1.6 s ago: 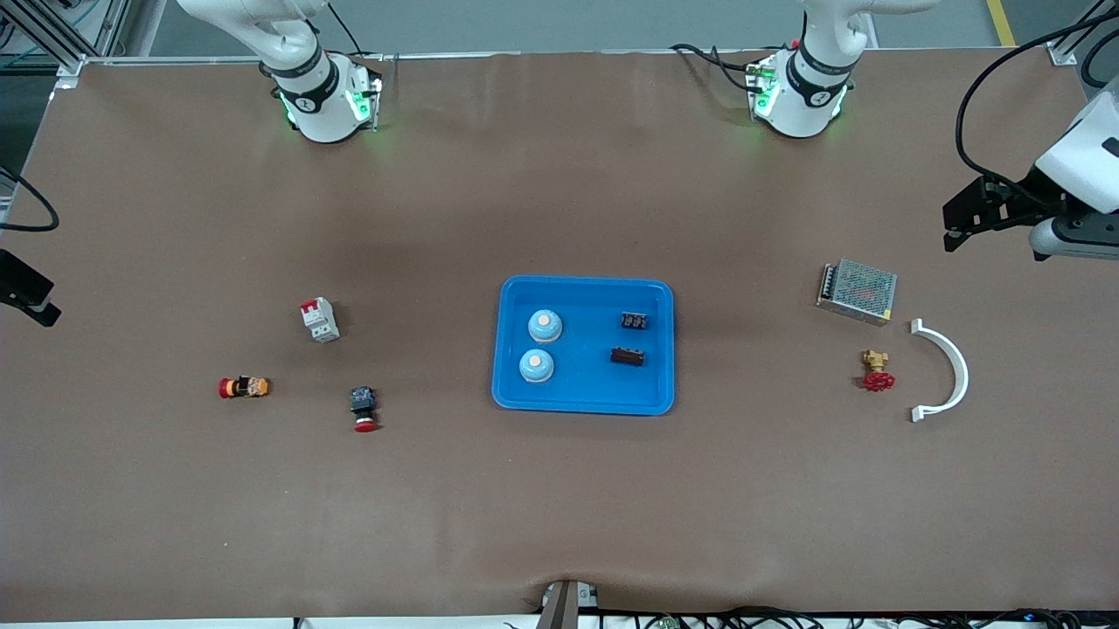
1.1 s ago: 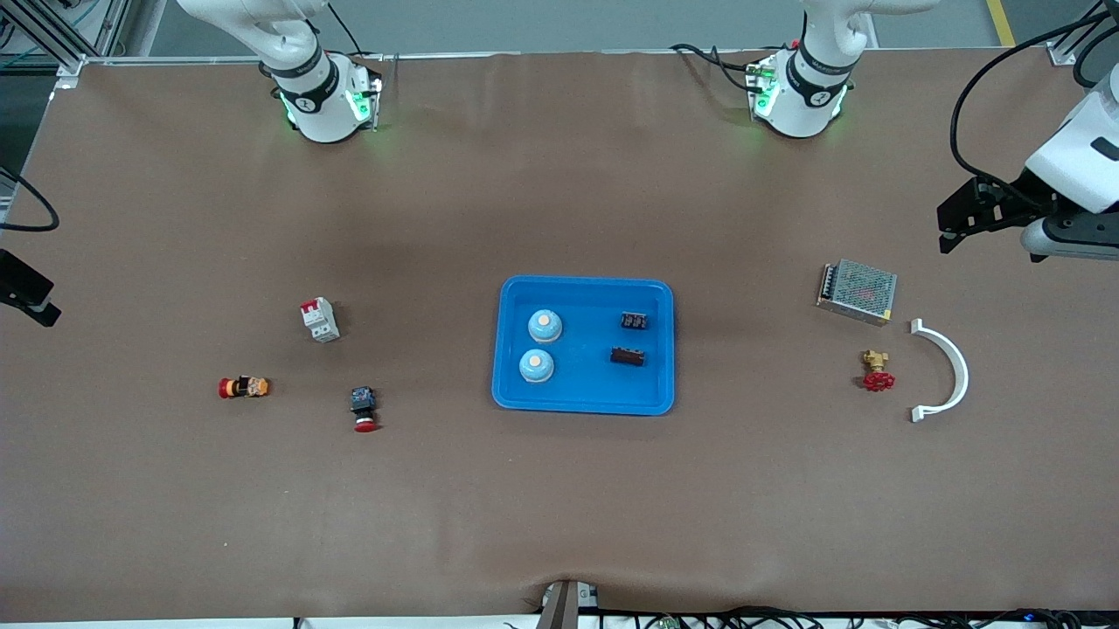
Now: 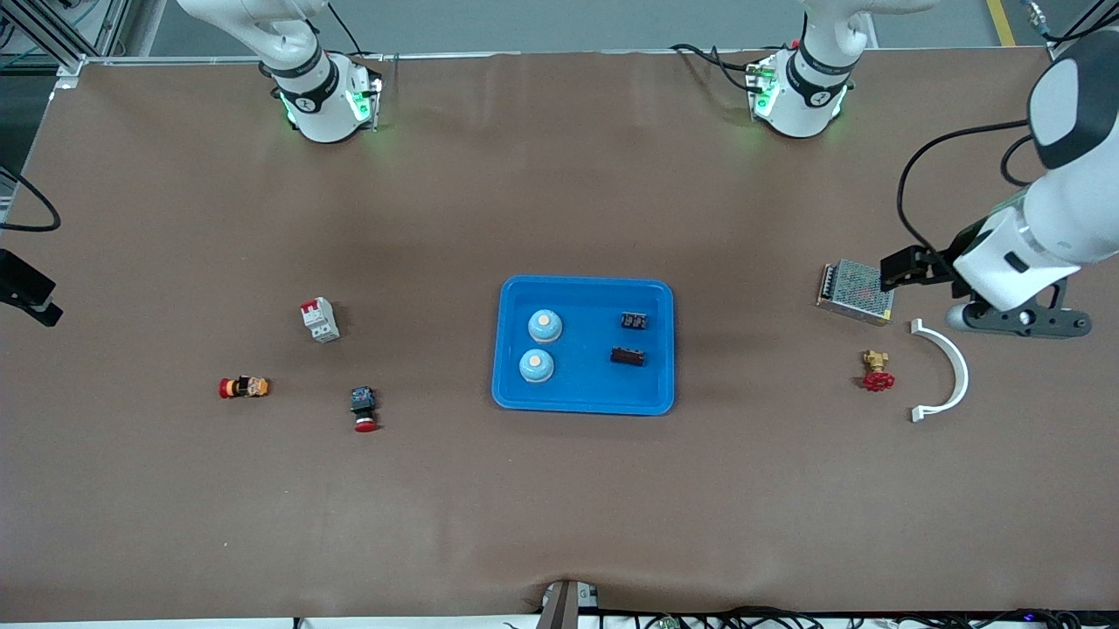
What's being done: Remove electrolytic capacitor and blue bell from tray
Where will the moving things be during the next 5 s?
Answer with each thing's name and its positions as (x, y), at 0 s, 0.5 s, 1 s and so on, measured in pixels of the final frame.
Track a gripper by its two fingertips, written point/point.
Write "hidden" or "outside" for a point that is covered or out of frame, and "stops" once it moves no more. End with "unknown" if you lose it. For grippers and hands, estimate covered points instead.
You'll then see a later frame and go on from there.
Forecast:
robot's left gripper: (883, 286)/(949, 292) (806, 325)/(855, 301) (739, 354)/(774, 316) (701, 361)/(723, 315) (692, 375)/(698, 324) (672, 372)/(673, 323) (652, 368)/(655, 321) (636, 368)/(640, 323) (627, 374)/(633, 331) stops
robot's right gripper: outside/(52, 320) outside/(74, 317) (121, 326)/(193, 323) (297, 353)/(357, 350) (401, 358)/(453, 360) (464, 358)/(514, 361) (481, 368)/(530, 372) (501, 368)/(549, 372) (505, 368)/(551, 372) (509, 365)/(555, 368) (511, 362)/(557, 364)

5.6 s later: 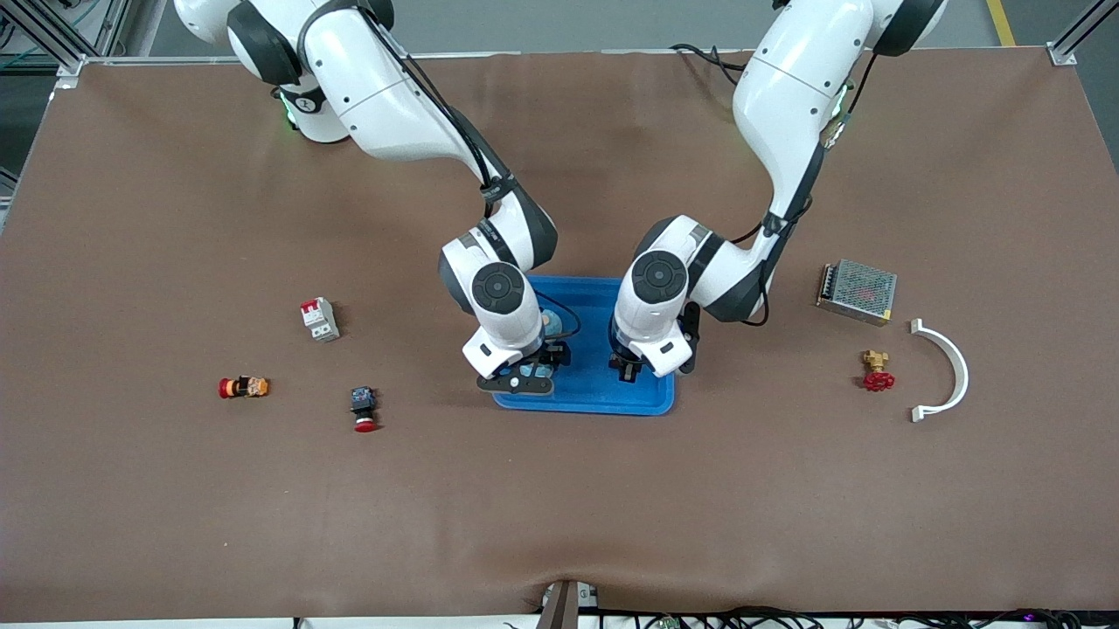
blue bell: (537, 365) (537, 365) (537, 365) (466, 380) (384, 396) (322, 411) (304, 421) stops
robot's left gripper: (624, 364)/(626, 355) (624, 363)/(625, 359) (623, 368)/(626, 347) (623, 365)/(625, 351) (621, 370)/(623, 356) (622, 378)/(625, 363) (644, 373)/(650, 359) (670, 341)/(684, 332) (700, 322)/(715, 316) (741, 309)/(757, 307) (768, 307)/(784, 308)
robot's right gripper: (509, 363)/(554, 365) (513, 363)/(553, 365) (518, 366)/(549, 367) (483, 369)/(515, 371) (382, 384)/(418, 380) (292, 409)/(327, 398) (293, 425)/(325, 413) (291, 431)/(321, 418) (291, 435)/(320, 421) (290, 436)/(320, 421) (277, 442)/(321, 420)

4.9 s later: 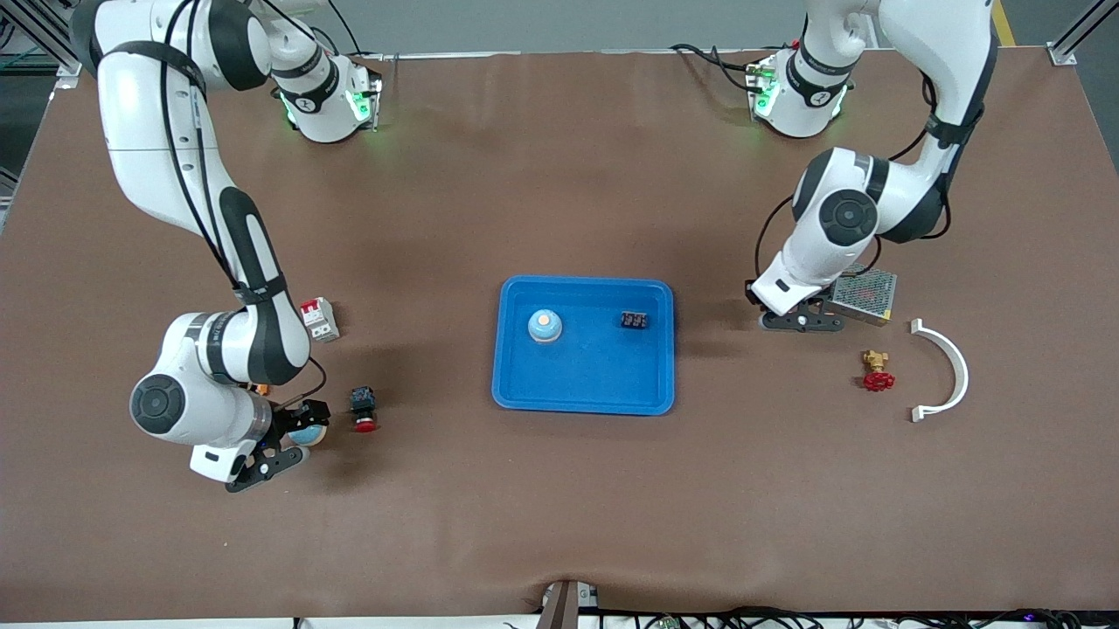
robot's left gripper: (761, 306)/(778, 307) (782, 311)/(798, 313) (778, 316)/(793, 319) (774, 319)/(789, 322) (775, 319)/(790, 322) (778, 321)/(793, 323) (777, 322)/(792, 323) (776, 322)/(793, 324) (765, 323)/(804, 326) (763, 323)/(807, 328) (766, 340)/(812, 337)
robot's right gripper: (278, 442)/(322, 421) (284, 429)/(332, 417) (378, 402)/(428, 402) (475, 368)/(524, 374) (504, 347)/(551, 352) (518, 329)/(564, 334) stops

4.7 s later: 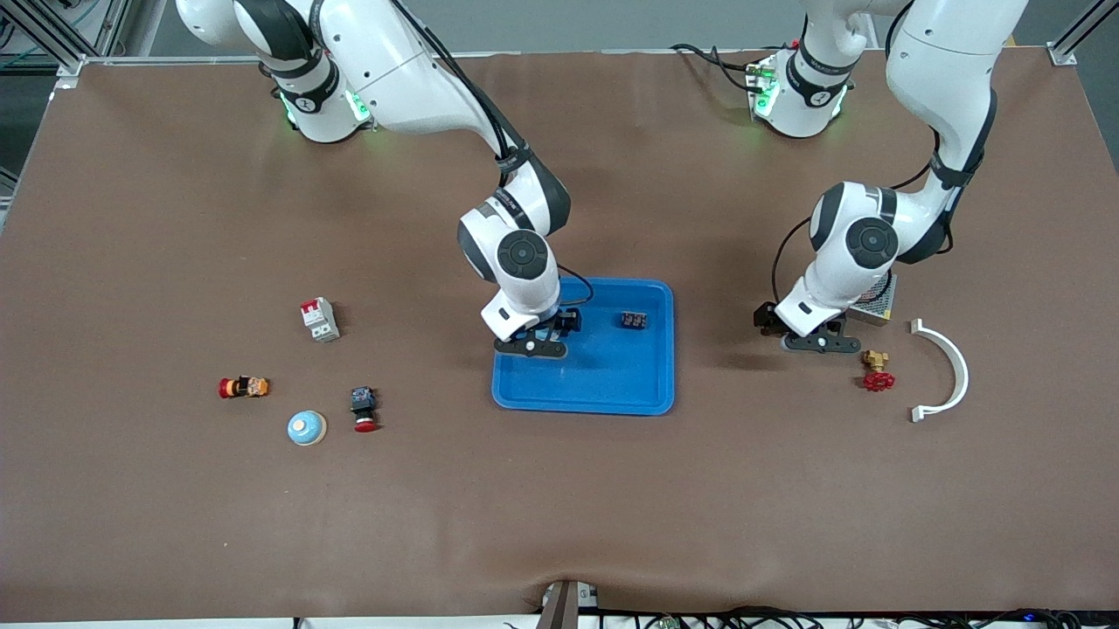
blue bell: hidden hidden hidden hidden hidden (147, 318) (170, 313) (200, 308) (211, 309) (225, 309) (241, 312)
robot's left gripper: (764, 330)/(808, 332) (764, 346)/(808, 337) (734, 354)/(769, 329) (710, 354)/(728, 317) (676, 348)/(683, 306) (645, 332)/(651, 292) (635, 339)/(638, 297) (628, 335)/(632, 295) (629, 336)/(633, 297) (630, 337)/(634, 299) (629, 333)/(632, 310)
robot's right gripper: (521, 327)/(564, 331) (527, 330)/(559, 333) (509, 325)/(543, 329) (365, 303)/(408, 298) (210, 312)/(254, 299) (134, 322)/(173, 305) (159, 323)/(195, 307) (189, 317)/(223, 302) (197, 317)/(231, 303) (210, 318)/(243, 305) (226, 318)/(257, 305)

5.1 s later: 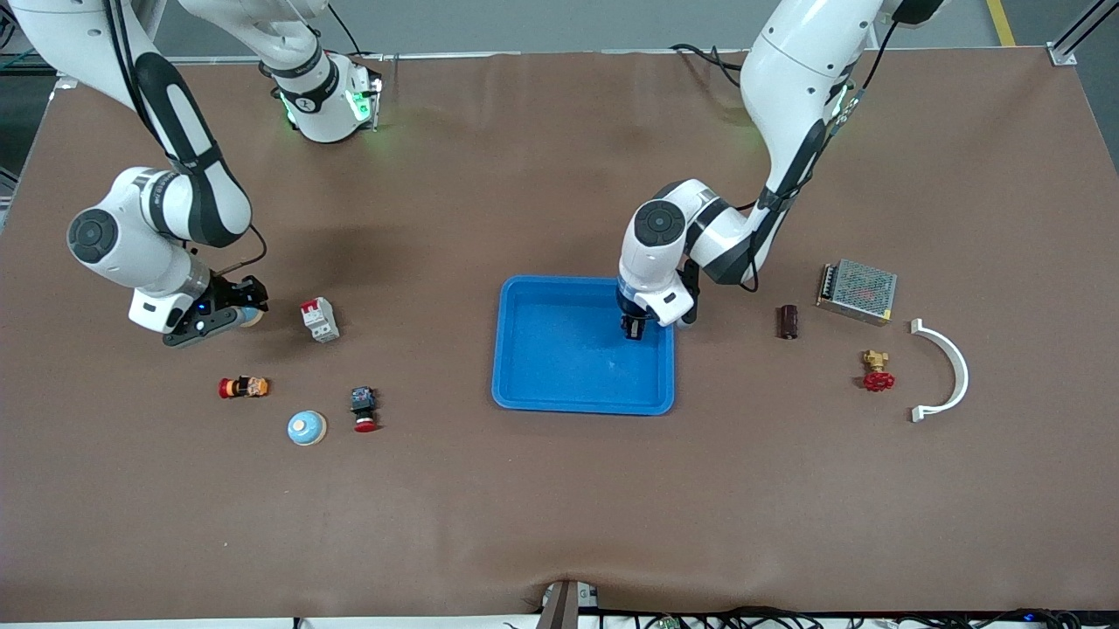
robot's left gripper: (629, 331)/(631, 315) (631, 332)/(633, 317) (643, 340)/(646, 325) (661, 347)/(666, 332) (683, 353)/(693, 340) (713, 356)/(727, 346) (741, 355)/(758, 349) (785, 358)/(804, 356) (806, 353)/(824, 354) (788, 362)/(805, 364) (780, 370)/(797, 372)
robot's right gripper: (230, 320)/(262, 307) (239, 325)/(270, 312) (244, 325)/(274, 312) (246, 326)/(276, 314) (238, 329)/(279, 312) (216, 345)/(260, 327) (145, 362)/(197, 346) (93, 376)/(157, 363) (45, 366)/(117, 356) (28, 356)/(98, 360) (5, 330)/(76, 335)

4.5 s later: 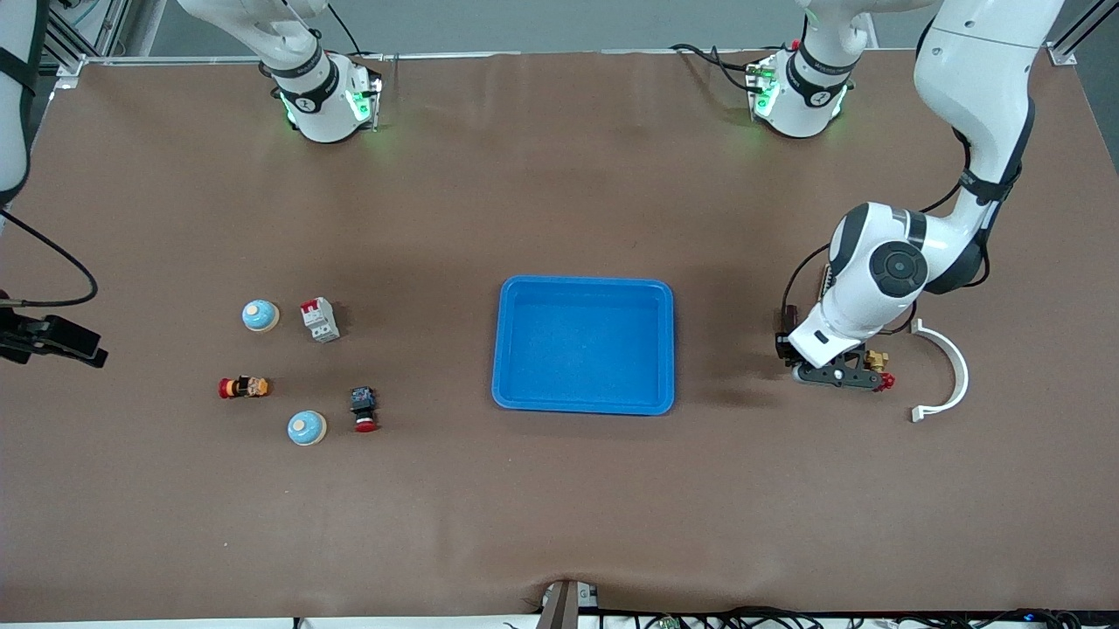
robot's left gripper: (788, 362)/(806, 364) (780, 369)/(797, 372) (777, 381)/(794, 383) (775, 383)/(792, 386) (777, 383)/(793, 386) (776, 383)/(798, 386) (767, 380)/(811, 386) (766, 379)/(812, 386) (789, 388)/(836, 392) (844, 405)/(896, 404) (877, 415)/(932, 411)
robot's right gripper: (30, 357)/(99, 360) (4, 331)/(76, 336) outside/(70, 273) outside/(65, 214) (6, 205)/(78, 207) (13, 206)/(86, 207) (18, 206)/(89, 207) (24, 219)/(94, 220) (35, 221)/(106, 221) (13, 214)/(82, 218) outside/(66, 227)

